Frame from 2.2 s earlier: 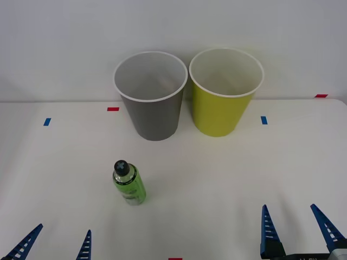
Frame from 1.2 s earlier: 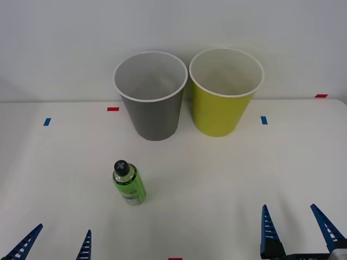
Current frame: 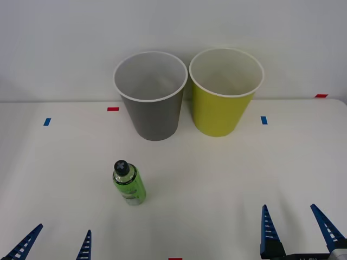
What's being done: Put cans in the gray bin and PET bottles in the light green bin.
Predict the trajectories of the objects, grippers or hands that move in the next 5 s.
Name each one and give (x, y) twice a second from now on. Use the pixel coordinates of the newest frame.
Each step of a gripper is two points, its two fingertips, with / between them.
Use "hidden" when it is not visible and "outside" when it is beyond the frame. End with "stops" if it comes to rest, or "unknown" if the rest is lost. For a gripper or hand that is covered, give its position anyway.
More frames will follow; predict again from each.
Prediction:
robot's left gripper: (87, 233)/(43, 227) (87, 233)/(43, 227) (87, 233)/(43, 227) (87, 233)/(43, 227) (94, 222)/(52, 213) (116, 224)/(80, 205) (128, 212)/(95, 191) (139, 202)/(107, 181) (143, 195)/(112, 173) (152, 188)/(121, 167) (146, 180)/(130, 169)

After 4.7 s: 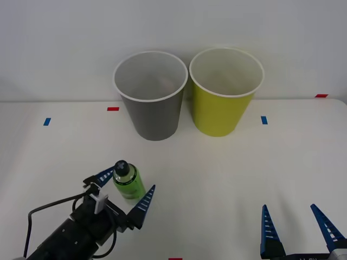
green-labelled PET bottle with black cap: (130, 184) (130, 185) (128, 182) (123, 167) (119, 140) (122, 96) (147, 50) (190, 19) (228, 15) (249, 21) (252, 24)
robot's left gripper: (153, 187)/(123, 166) (141, 177)/(133, 171) (139, 174)/(135, 171) (134, 159)/(129, 156) (130, 134)/(124, 130) (128, 100)/(122, 95) (156, 36)/(149, 32) (201, 8)/(194, 5) (247, 3)/(241, 0) (262, 17)/(255, 14) (262, 18)/(256, 15)

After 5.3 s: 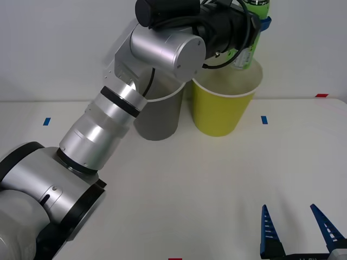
green-labelled PET bottle with black cap: (250, 23) (214, 99) (212, 105) stops
robot's left gripper: (264, 18)/(252, 13) (263, 16)/outside (226, 20)/outside (162, 72)/(123, 48) (129, 120)/(89, 99) (109, 124)/(67, 110) (101, 155)/(61, 145) (97, 188)/(55, 177) (94, 210)/(51, 199) (93, 220)/(49, 210) (93, 220)/(50, 210)

